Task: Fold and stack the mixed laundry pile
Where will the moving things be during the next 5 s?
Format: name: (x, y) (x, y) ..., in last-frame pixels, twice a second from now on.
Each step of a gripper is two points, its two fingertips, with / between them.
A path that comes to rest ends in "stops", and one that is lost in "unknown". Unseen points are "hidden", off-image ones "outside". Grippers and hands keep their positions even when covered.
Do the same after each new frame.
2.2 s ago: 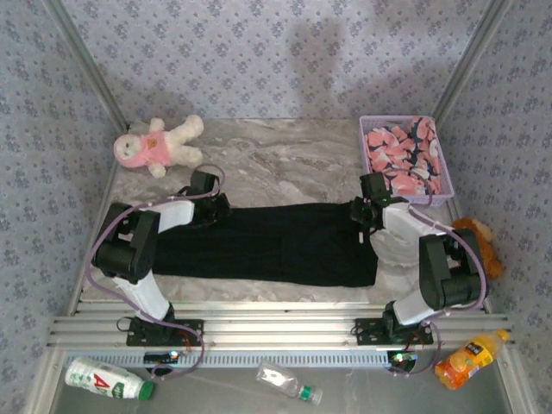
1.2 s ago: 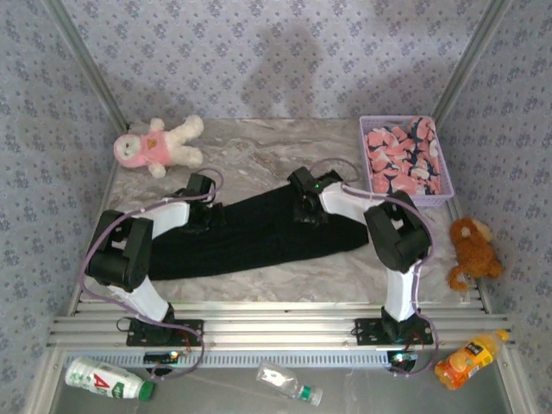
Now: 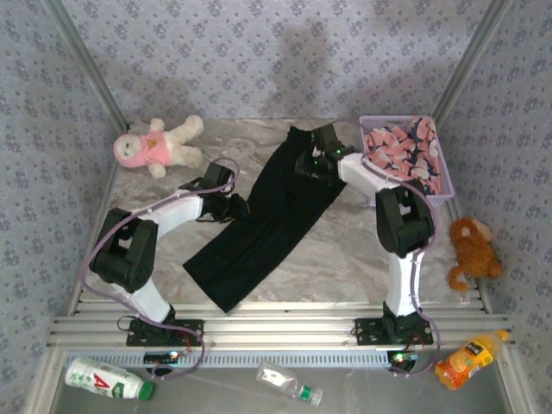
black shirt: (267, 219) (277, 211) (285, 204) (284, 204) (284, 204) (283, 205) (280, 207) stops
robot's left gripper: (239, 215)/(245, 213) (235, 233)/(237, 233) (265, 240)/(269, 238) (254, 185)/(261, 181) (263, 170)/(269, 166) (263, 172)/(269, 168) (261, 172)/(267, 168) (253, 169)/(259, 165) (244, 172)/(252, 166) (267, 198)/(276, 192) (267, 206)/(276, 201)
robot's right gripper: (300, 168)/(311, 171) (302, 194)/(311, 196) (292, 166)/(301, 169) (296, 171)/(307, 174) (293, 188)/(303, 189) (284, 208)/(293, 209) (270, 250)/(280, 250) (263, 263)/(275, 264) (267, 256)/(279, 257) (273, 266)/(285, 266) (270, 271)/(283, 269)

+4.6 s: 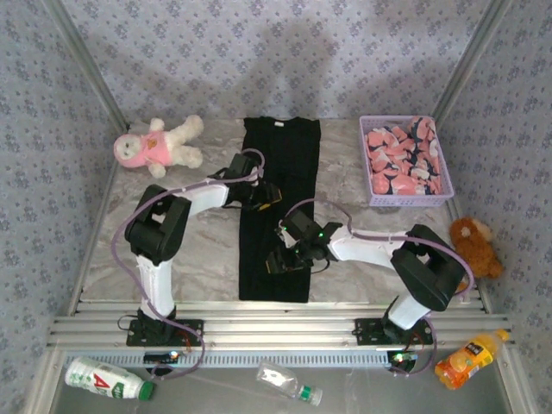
robot's left gripper: (269, 204)/(278, 199) (267, 206)/(276, 201) (266, 206)/(275, 200) (262, 197)/(270, 191) (248, 200)/(259, 195) (239, 254)/(245, 252) (236, 269)/(241, 268) (230, 273)/(240, 271) (238, 270)/(240, 269) (227, 261)/(227, 261) (226, 270)/(232, 268)
robot's right gripper: (271, 269)/(284, 268) (275, 268)/(288, 266) (263, 278)/(277, 274) (249, 283)/(260, 281) (273, 227)/(285, 227) (283, 230)/(292, 231) (283, 230)/(293, 231) (282, 230)/(292, 231) stops

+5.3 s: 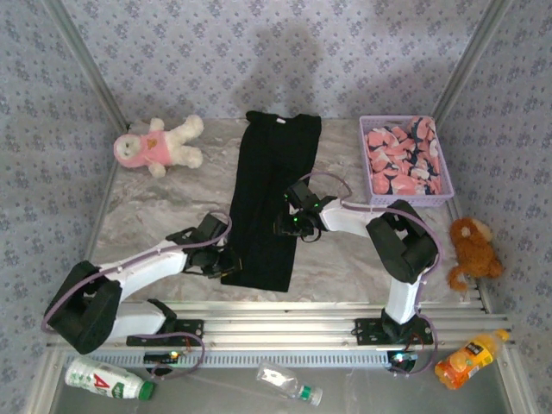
black shirt: (270, 201) (269, 201) (269, 201) (269, 201) (269, 201) (269, 201) (269, 201) (274, 200) (282, 200) stops
robot's left gripper: (231, 270)/(238, 268) (225, 273)/(234, 270) (230, 267)/(230, 267) (220, 253)/(221, 253) (224, 240)/(224, 240) (252, 262)/(264, 262) (237, 229)/(241, 228) (242, 252)/(247, 251) (260, 251)/(273, 249) (248, 253)/(264, 251) (243, 284)/(257, 282)
robot's right gripper: (279, 230)/(288, 231) (278, 230)/(287, 231) (277, 230)/(287, 231) (277, 230)/(287, 231) (276, 226)/(288, 227) (284, 224)/(296, 226) (283, 211)/(293, 213) (294, 180)/(303, 184) (302, 171)/(313, 176) (297, 222)/(313, 223) (299, 284)/(317, 283)

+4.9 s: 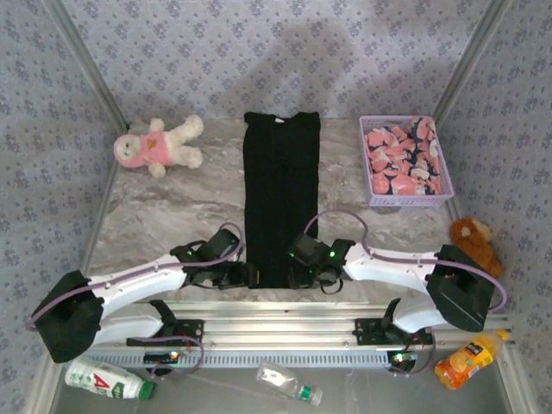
black shirt: (281, 200) (281, 200) (282, 199) (282, 189) (282, 172) (282, 167) (282, 166) (282, 166) (282, 178) (280, 195) (279, 202)
robot's left gripper: (240, 283)/(255, 281) (249, 286)/(259, 284) (255, 281)/(256, 281) (260, 253)/(261, 253) (248, 196)/(248, 196) (253, 170)/(257, 168) (250, 173)/(261, 168) (262, 202)/(264, 202) (256, 217)/(257, 216) (251, 253)/(256, 252) (236, 254)/(250, 250)
robot's right gripper: (296, 281)/(314, 279) (302, 279)/(320, 279) (313, 279)/(319, 279) (304, 256)/(304, 256) (311, 191)/(311, 192) (309, 161)/(314, 164) (299, 160)/(310, 166) (304, 201)/(308, 203) (304, 209)/(308, 211) (298, 240)/(310, 244) (305, 250)/(323, 254)

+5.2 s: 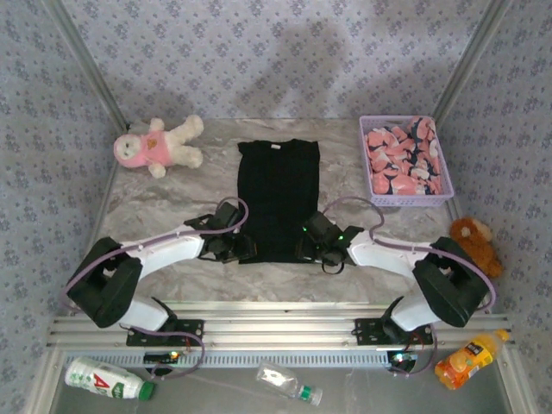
black shirt: (279, 202) (279, 201) (278, 204) (278, 206) (277, 187) (278, 179) (279, 179) (277, 181) (272, 204) (275, 208) (277, 212)
robot's left gripper: (239, 256)/(251, 253) (248, 255)/(252, 253) (245, 263)/(246, 263) (241, 257)/(241, 257) (245, 190)/(245, 190) (241, 142)/(257, 133) (243, 175)/(257, 167) (247, 195)/(262, 187) (240, 187)/(256, 182) (247, 189)/(256, 186) (255, 225)/(266, 222)
robot's right gripper: (302, 252)/(319, 255) (304, 250)/(309, 252) (307, 259)/(307, 259) (302, 260)/(303, 260) (303, 198)/(303, 198) (309, 137)/(323, 148) (306, 156)/(317, 162) (302, 187)/(307, 189) (277, 229)/(284, 230) (285, 201)/(290, 202) (293, 193)/(297, 195)

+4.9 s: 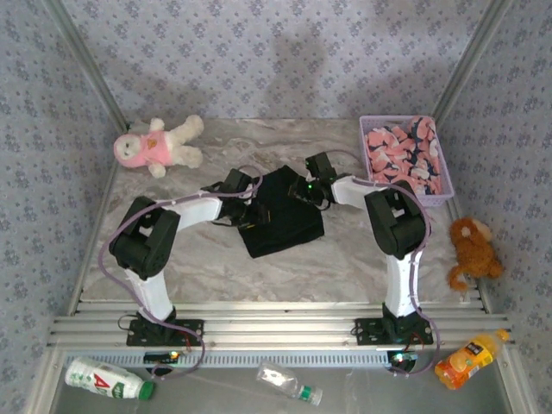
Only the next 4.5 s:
black shirt: (278, 211) (272, 215) (270, 215) (272, 215) (272, 215) (271, 215) (271, 216) (259, 216) (217, 215) (175, 221)
robot's left gripper: (256, 224)/(266, 221) (244, 219)/(260, 216) (233, 192)/(245, 186) (238, 190)/(249, 184) (236, 189)/(251, 183) (249, 230)/(265, 224) (241, 223)/(263, 218) (252, 215)/(276, 212) (195, 217)/(220, 212) (143, 232)/(165, 217)
robot's right gripper: (293, 193)/(297, 195) (295, 194)/(301, 197) (245, 233)/(247, 233) (245, 245)/(246, 245) (269, 211)/(276, 212) (288, 187)/(296, 189) (292, 188)/(306, 193) (307, 188)/(329, 194) (323, 189)/(343, 198) (340, 185)/(359, 196)

